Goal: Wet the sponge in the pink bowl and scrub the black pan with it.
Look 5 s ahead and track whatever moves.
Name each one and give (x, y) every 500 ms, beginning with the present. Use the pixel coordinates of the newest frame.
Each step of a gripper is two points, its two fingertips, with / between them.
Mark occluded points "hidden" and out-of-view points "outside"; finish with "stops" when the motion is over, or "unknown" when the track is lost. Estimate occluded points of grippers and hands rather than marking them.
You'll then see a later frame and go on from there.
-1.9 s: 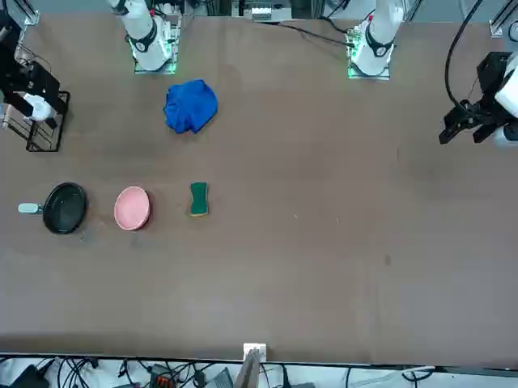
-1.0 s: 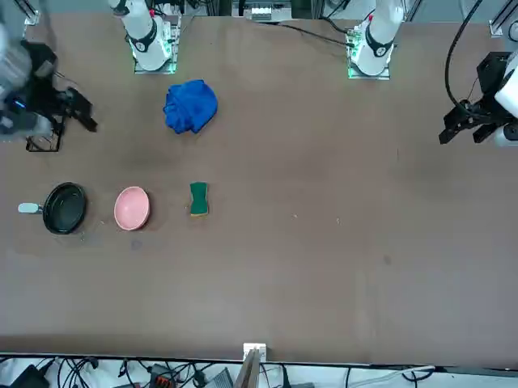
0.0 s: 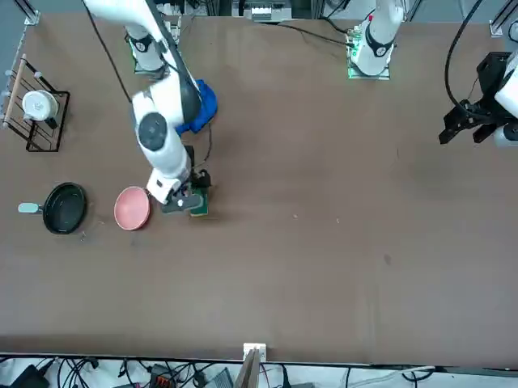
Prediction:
green and yellow sponge: (199, 199) (199, 199) (199, 199) (197, 200) (179, 203) (150, 205) (136, 205) (130, 205) stops
left gripper: (210, 192)/(187, 194) (210, 195)/(188, 197) (208, 197)/(191, 198) (202, 199)/(191, 200) (185, 200)/(175, 202) (155, 202)/(145, 205) (141, 201)/(133, 206) (135, 201)/(129, 207) stops

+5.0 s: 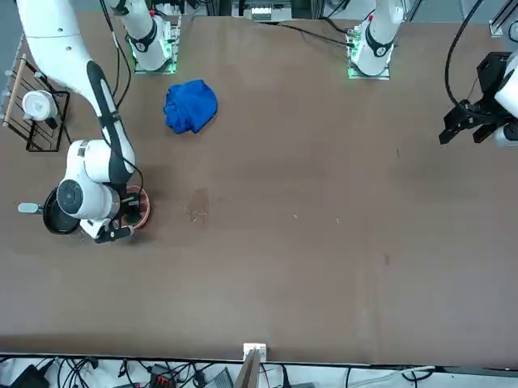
green and yellow sponge: (133, 209) (116, 201) (82, 199) (66, 201) (64, 207) (59, 212) (60, 217) (68, 210) (70, 206) (64, 208) (57, 211)
left gripper: (138, 205)/(131, 210) (120, 197)/(115, 204) (86, 195)/(82, 202) (69, 197)/(66, 204) (68, 203)/(65, 211) (62, 208)/(59, 215) (62, 212)/(60, 220) (70, 206)/(70, 212) (71, 202)/(73, 208) (65, 204)/(66, 210) (58, 206)/(60, 212)

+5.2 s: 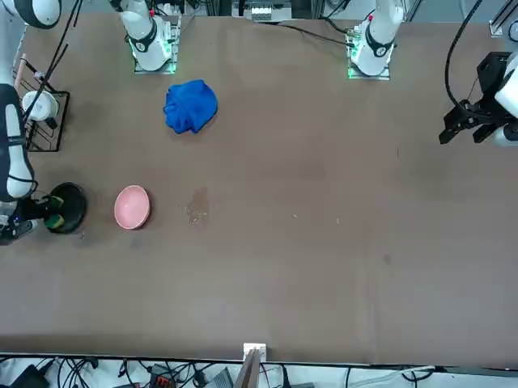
green and yellow sponge: (54, 212) (66, 218) (65, 205) (65, 191) (59, 198) (56, 211) (68, 213) (73, 204) (72, 199) (71, 199) (114, 204)
left gripper: (55, 207)/(57, 213) (66, 213)/(68, 221) (66, 200)/(68, 207) (66, 187)/(67, 194) (60, 193)/(61, 200) (57, 207)/(58, 213) (68, 208)/(70, 215) (74, 199)/(76, 206) (73, 195)/(76, 202) (72, 194)/(74, 201) (117, 200)/(117, 207)

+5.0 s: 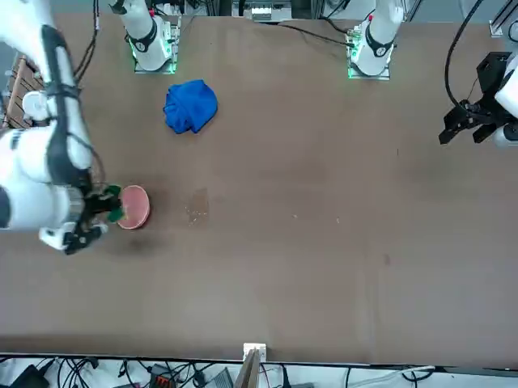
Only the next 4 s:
green and yellow sponge: (114, 204) (153, 207) (192, 211) (197, 205) (198, 200) stops
left gripper: (117, 200)/(117, 207) (158, 203)/(153, 209) (198, 206)/(189, 210) (203, 202)/(193, 204) (206, 198)/(191, 200) (199, 198)/(178, 198) (165, 189)/(139, 188) (118, 166)/(87, 167) (96, 154)/(63, 157)

